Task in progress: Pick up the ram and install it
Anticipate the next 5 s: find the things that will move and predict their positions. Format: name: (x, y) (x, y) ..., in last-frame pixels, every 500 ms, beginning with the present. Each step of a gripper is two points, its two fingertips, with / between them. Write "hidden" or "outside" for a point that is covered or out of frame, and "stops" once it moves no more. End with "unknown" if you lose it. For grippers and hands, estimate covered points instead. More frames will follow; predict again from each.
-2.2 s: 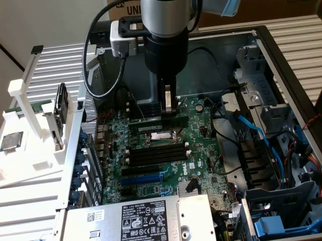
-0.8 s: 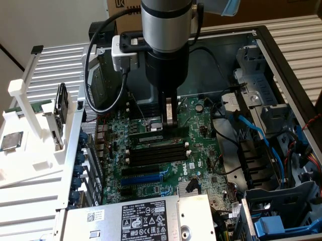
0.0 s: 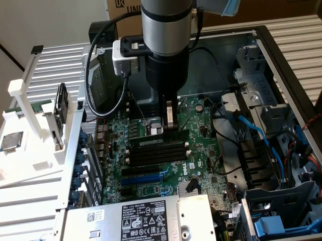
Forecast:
green RAM stick: (159, 139) (159, 139) (159, 140) (158, 141) (158, 141) (158, 142) (158, 142) (158, 143) (157, 144) stops
black robot gripper: (171, 137)/(170, 134) (171, 137)/(170, 135) (170, 138)/(170, 136) (170, 140)/(169, 137) (170, 140)/(169, 137) (170, 140)/(169, 137) (170, 140)/(169, 138) (169, 141)/(169, 139) (169, 142)/(169, 140) stops

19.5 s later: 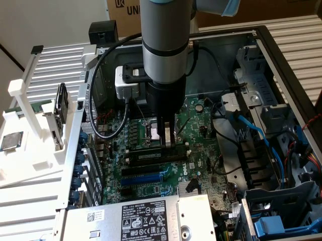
black robot gripper: (168, 154)/(167, 149) (168, 155)/(167, 148) (168, 154)/(167, 147) (166, 153)/(165, 145) (165, 151)/(164, 144) (164, 149)/(163, 142) (163, 148)/(162, 142) stops

